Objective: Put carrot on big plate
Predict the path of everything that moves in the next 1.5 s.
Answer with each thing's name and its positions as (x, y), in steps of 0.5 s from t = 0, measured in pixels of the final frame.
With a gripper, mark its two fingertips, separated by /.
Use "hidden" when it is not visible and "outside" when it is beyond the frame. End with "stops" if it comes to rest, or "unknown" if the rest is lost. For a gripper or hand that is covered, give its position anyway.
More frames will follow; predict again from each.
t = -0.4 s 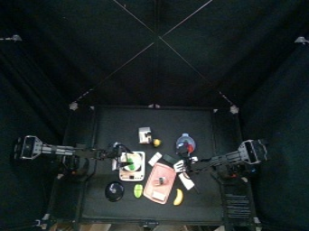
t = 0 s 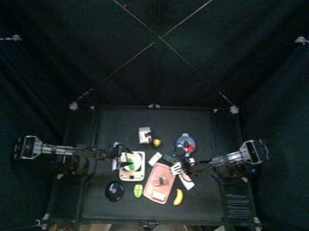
orange toy carrot: (175, 164) (169, 165) (167, 168) (165, 169)
robot's right gripper: (171, 168)/(178, 165) (165, 170)/(171, 166) (163, 173)/(168, 168) (161, 174)/(167, 169)

